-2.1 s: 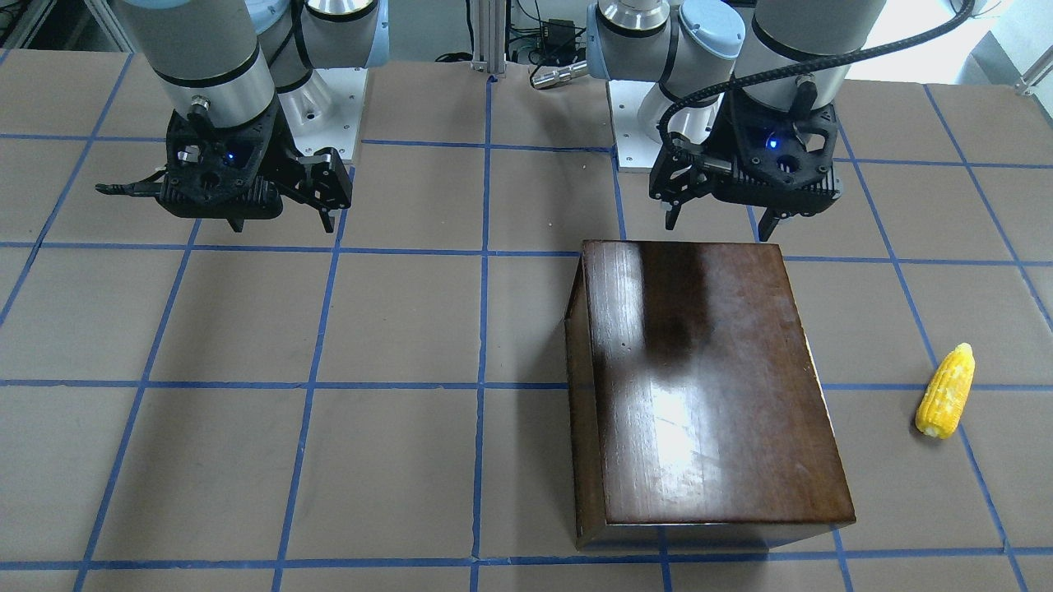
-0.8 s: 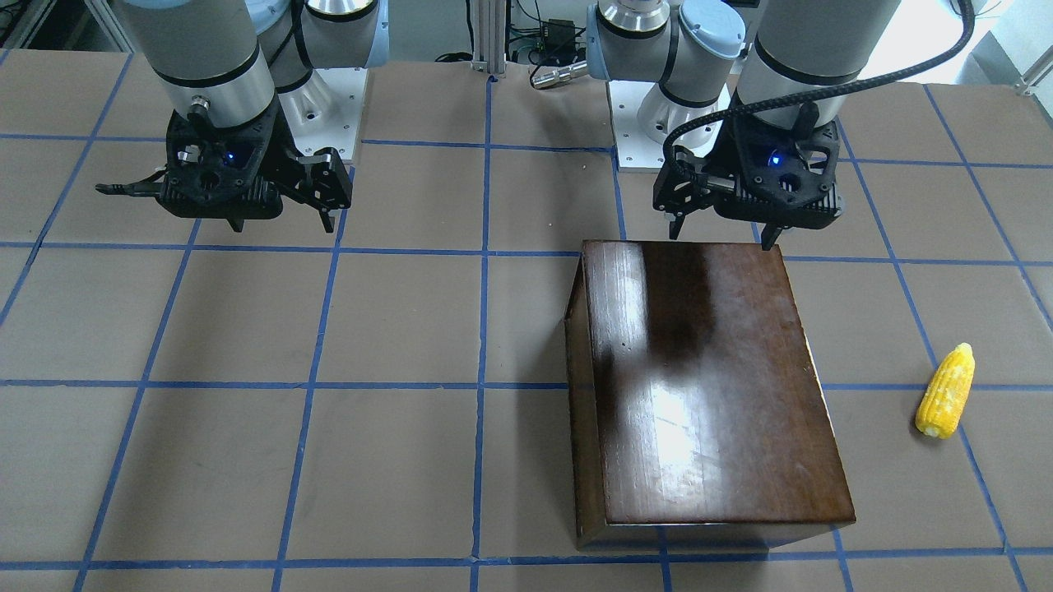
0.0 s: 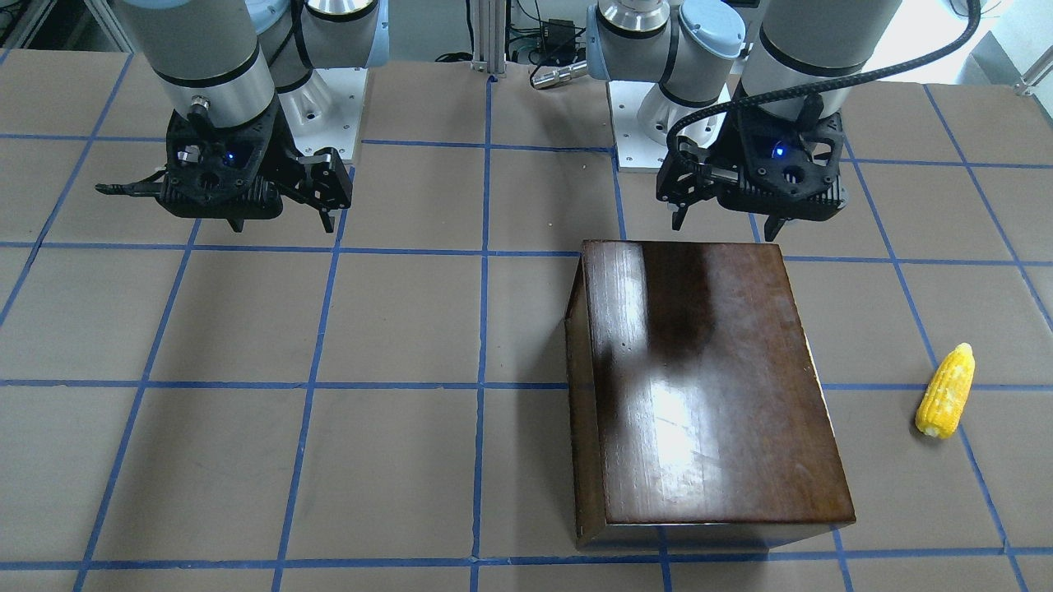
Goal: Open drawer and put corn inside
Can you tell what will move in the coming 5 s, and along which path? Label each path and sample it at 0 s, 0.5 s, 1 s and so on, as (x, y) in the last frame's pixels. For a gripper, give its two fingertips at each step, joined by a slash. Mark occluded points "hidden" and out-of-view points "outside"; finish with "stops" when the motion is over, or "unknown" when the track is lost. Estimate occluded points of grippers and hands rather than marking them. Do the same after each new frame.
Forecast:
robot's left gripper: (761, 237)/(678, 226) (824, 273)/(742, 263) (894, 304)/(819, 295) (916, 341)/(846, 327) (912, 359)/(847, 345) (892, 372)/(832, 357) (886, 376)/(827, 361) (874, 380)/(818, 365) (864, 380)/(810, 368) (858, 378)/(805, 368) (855, 381)/(802, 371)

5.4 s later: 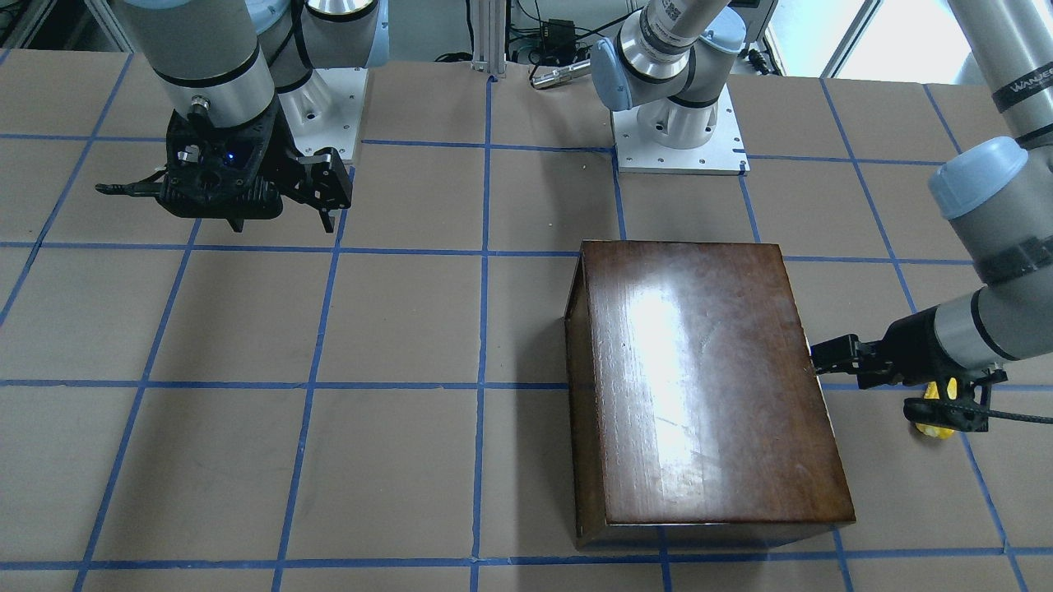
wooden drawer with dark front: hidden (727, 391) (743, 391) (769, 391) (779, 391) (788, 391) (798, 391) (805, 391) (812, 391) stops
robot's left gripper: (854, 382)/(801, 372) (860, 390)/(806, 380) (882, 394)/(829, 384) (900, 390)/(847, 382) (910, 388)/(858, 381) (915, 390)/(863, 383) (925, 389)/(873, 384) (939, 387)/(887, 381) (942, 387)/(890, 381) (944, 386)/(893, 381) (956, 384)/(902, 377)

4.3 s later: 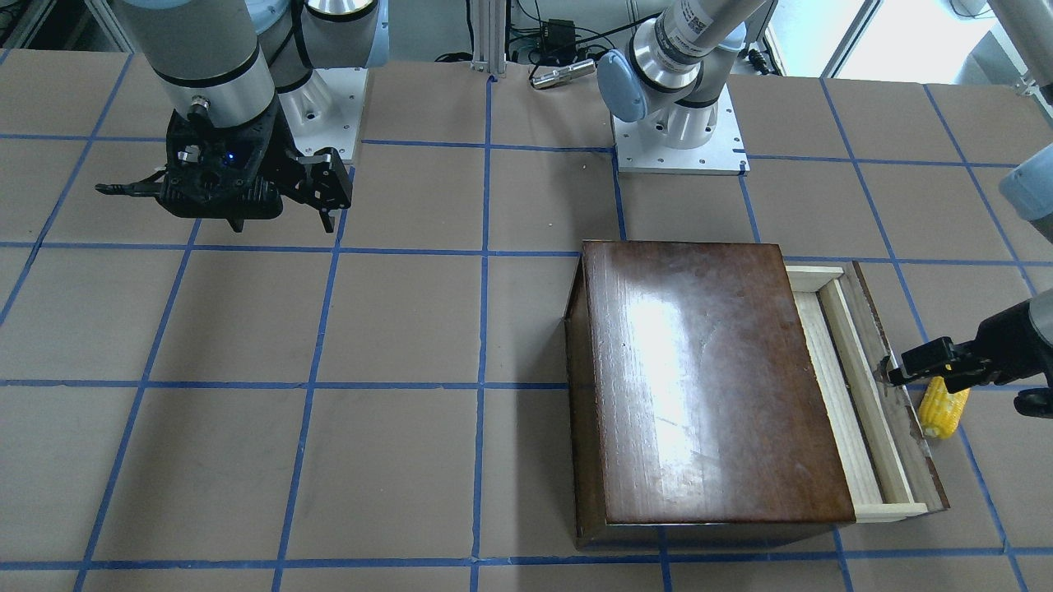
yellow corn cob: (944, 391) (944, 391) (944, 391) (944, 391) (944, 391) (945, 392) (946, 394) (948, 397) (956, 402) (965, 404) (1001, 392)
robot's left gripper: (943, 387)/(891, 381) (948, 385)/(896, 379) (976, 378)/(919, 365) (1003, 379)/(945, 350) (995, 395)/(943, 356) (986, 406)/(937, 366) (977, 407)/(931, 367) (963, 402)/(936, 380) (964, 400)/(951, 389) (991, 399)/(978, 389) (1037, 382)/(1020, 372)

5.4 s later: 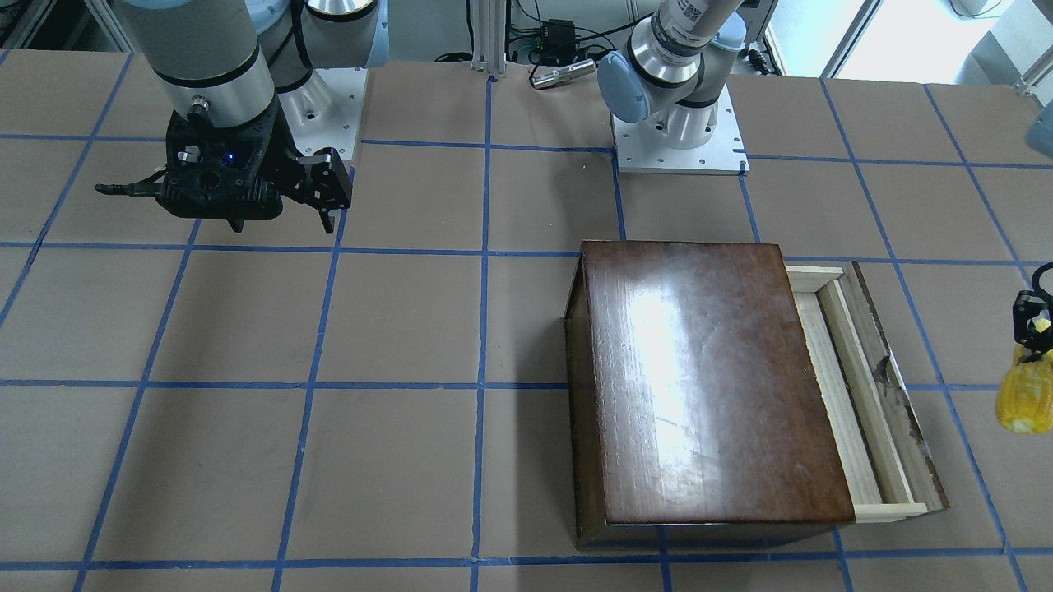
yellow corn cob: (1028, 383) (985, 378) (921, 375) (871, 372) (859, 365) (848, 360) (839, 358) (830, 356) stops
robot's left gripper: (1035, 377)/(1015, 369) (983, 366)/(963, 361) (911, 369)/(893, 366) (870, 367)/(853, 364) (851, 357)/(836, 354) (857, 353)/(827, 349) (882, 347)/(822, 339) (888, 342)/(825, 333) (898, 313)/(827, 303) (837, 283)/(755, 273) (775, 236)/(691, 223)

